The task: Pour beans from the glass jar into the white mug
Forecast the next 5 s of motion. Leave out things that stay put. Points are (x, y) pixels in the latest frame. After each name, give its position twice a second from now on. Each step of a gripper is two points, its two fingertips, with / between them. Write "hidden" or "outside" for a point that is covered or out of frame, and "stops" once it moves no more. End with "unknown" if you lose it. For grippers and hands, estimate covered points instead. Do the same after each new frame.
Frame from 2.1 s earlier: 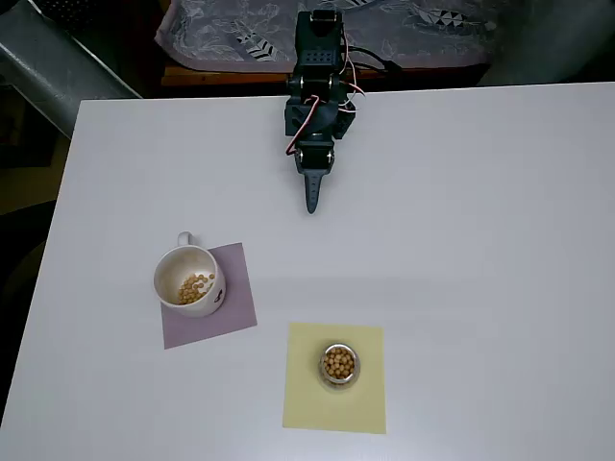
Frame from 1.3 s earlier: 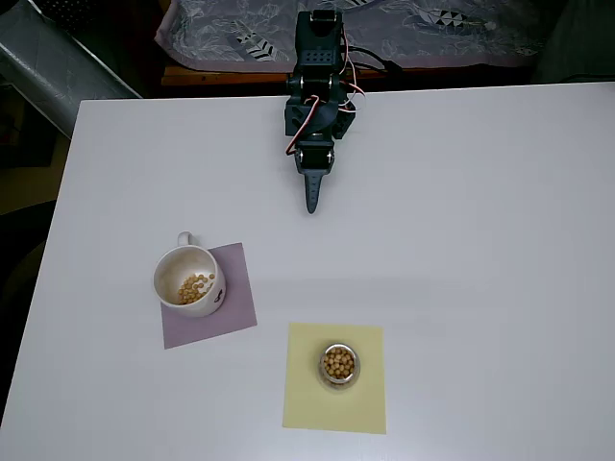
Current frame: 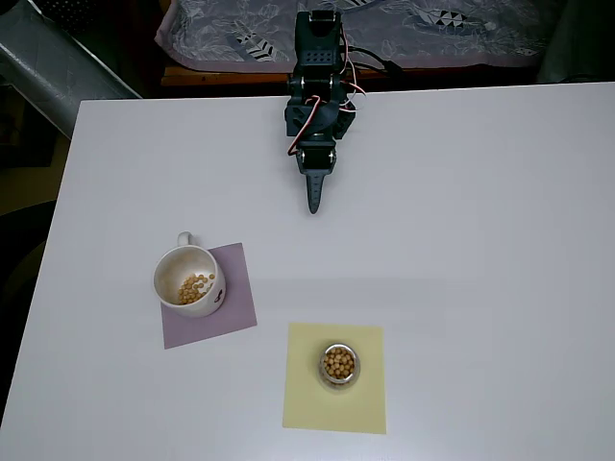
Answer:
glass jar of beans: (339, 366) (339, 366) (339, 366) (339, 366) (339, 366) (339, 366) (335, 364) (329, 361) (308, 325) (275, 286) (249, 278)
gripper: (312, 217)/(312, 217) (313, 216)/(316, 224) (286, 199)/(335, 225) (295, 274)/(372, 302) (293, 329)/(376, 337) (297, 359)/(381, 364) (306, 381)/(371, 384) (314, 379)/(352, 380) (302, 347)/(339, 348) (271, 300)/(296, 300) (256, 295)/(263, 296)

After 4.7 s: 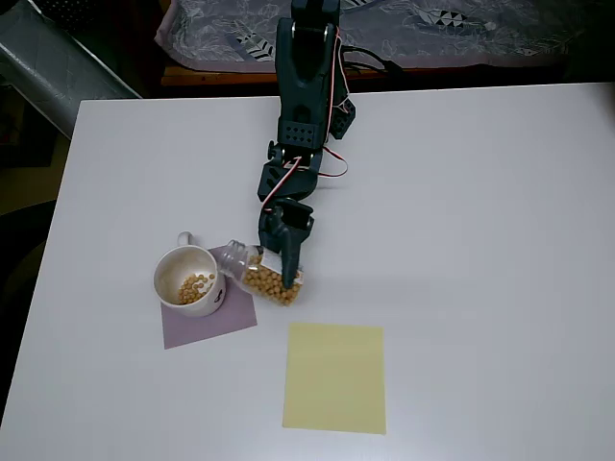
glass jar of beans: (261, 274) (240, 281) (233, 285) (228, 290) (225, 294) (224, 296) (223, 296) (222, 297) (252, 299) (303, 303) (318, 324)
gripper: (266, 294)/(282, 293) (247, 301)/(252, 302) (239, 305)/(235, 305) (243, 308)/(230, 308) (243, 314)/(224, 317) (239, 318)/(215, 319) (236, 320)/(210, 320) (236, 320)/(210, 320) (232, 311)/(221, 318) (305, 321)/(332, 327) (336, 347)/(374, 348)

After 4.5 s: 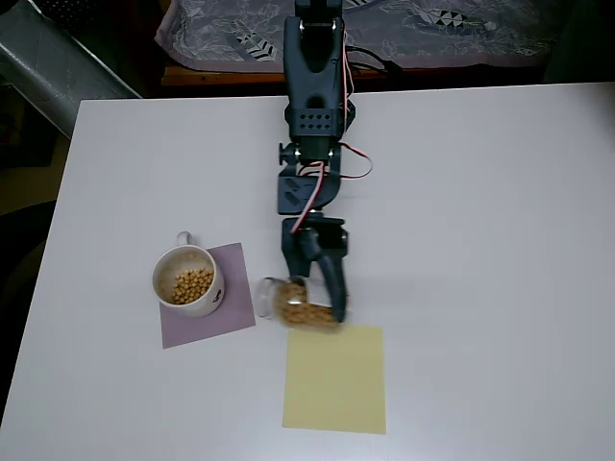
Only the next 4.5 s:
glass jar of beans: (303, 303) (318, 324) (333, 345) (349, 367) (358, 365) stops
gripper: (305, 321)/(332, 327) (336, 347)/(374, 348) (333, 381)/(371, 381) (334, 383)/(372, 381) (327, 375)/(394, 373) (318, 347)/(384, 342) (307, 267)/(333, 258) (302, 229)/(303, 230) (310, 219)/(310, 219) (309, 216)/(309, 216)

